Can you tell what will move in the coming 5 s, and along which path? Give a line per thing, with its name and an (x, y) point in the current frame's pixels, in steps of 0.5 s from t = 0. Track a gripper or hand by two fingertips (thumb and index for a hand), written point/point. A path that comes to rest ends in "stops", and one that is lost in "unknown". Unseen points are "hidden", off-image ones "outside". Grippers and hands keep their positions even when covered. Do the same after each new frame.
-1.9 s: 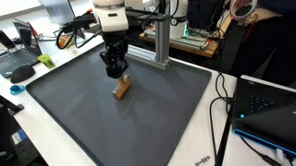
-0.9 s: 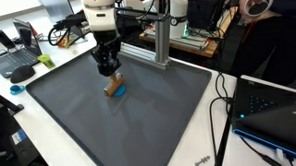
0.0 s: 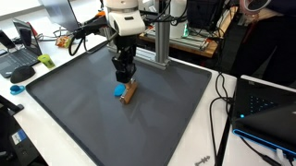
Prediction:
wooden roller with black grip block: (127, 86) (116, 81) (114, 82) (115, 82) (117, 83) (119, 83) stops
human hand: (254, 1)/(246, 6) (246, 1)/(238, 5) (257, 2)/(248, 10) outside outside (265, 0)/(256, 6) (261, 1)/(252, 7) (256, 2)/(246, 9) (250, 3)/(241, 10) (246, 4)/(237, 11) (242, 5)/(233, 13)
gripper: (125, 75)/(130, 69) (112, 69)/(118, 63) (110, 70)/(116, 64) (113, 71)/(117, 65) (113, 71)/(118, 65) (116, 71)/(118, 65) (119, 72)/(121, 66) (118, 72)/(120, 65) (116, 72)/(119, 66) stops

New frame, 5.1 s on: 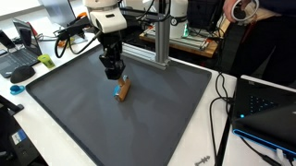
wooden roller with black grip block: (120, 84) (119, 83) (119, 83) (113, 82) (94, 77) (89, 76) (95, 76) (103, 76) (111, 79) stops
human hand: (241, 6)/(232, 13) (237, 7)/(228, 14) (233, 8)/(223, 15) (226, 8)/(217, 16) (227, 8)/(217, 16) (234, 0)/(225, 4) outside outside outside (251, 0)/(245, 3) (248, 0)/(241, 4)
gripper: (114, 72)/(118, 66) (113, 72)/(118, 66) (112, 72)/(117, 65) (109, 71)/(114, 65) (90, 68)/(96, 62) (84, 67)/(90, 61) (89, 66)/(95, 60) (97, 64)/(103, 59) (105, 67)/(111, 61) (105, 68)/(112, 62) (107, 68)/(113, 62)

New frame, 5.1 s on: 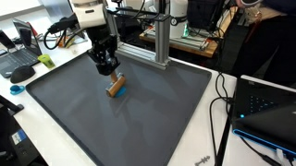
wooden roller with black grip block: (113, 80) (112, 79) (116, 81) (121, 84) (120, 83) (118, 82) (117, 81) (116, 81) (115, 81) (111, 80) (106, 78)
human hand: (248, 0)/(240, 4) (248, 0)/(240, 4) outside (253, 0)/(247, 2) (252, 0)/(244, 4) (250, 1)/(242, 6) (249, 1)/(239, 8) (248, 2)/(238, 8) (248, 2)/(237, 9) (248, 2)/(237, 10) outside
gripper: (107, 68)/(113, 62) (105, 68)/(112, 62) (109, 70)/(116, 63) (116, 73)/(122, 66) (111, 71)/(117, 65) (110, 71)/(117, 64) (110, 70)/(116, 64) (109, 70)/(116, 64) (109, 70)/(115, 64) (107, 69)/(114, 63) (99, 68)/(106, 62)

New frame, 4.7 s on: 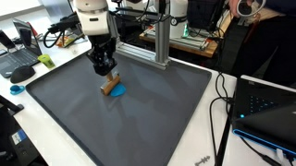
wooden roller with black grip block: (109, 79) (103, 77) (99, 69) (100, 51) (114, 41) (132, 34) (140, 28) (145, 28) stops
gripper: (104, 69)/(110, 63) (97, 68)/(104, 62) (93, 62)/(100, 57) (89, 36)/(100, 34) (105, 26)/(115, 24) (123, 20)/(132, 19) (131, 12)/(140, 11) (137, 13)/(146, 13) (140, 11)/(148, 11) (142, 10)/(151, 11) (139, 7)/(155, 9)

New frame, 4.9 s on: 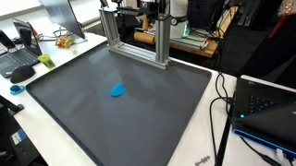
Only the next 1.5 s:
gripper: (139, 7)/(155, 9) (138, 4)/(155, 6) outside outside

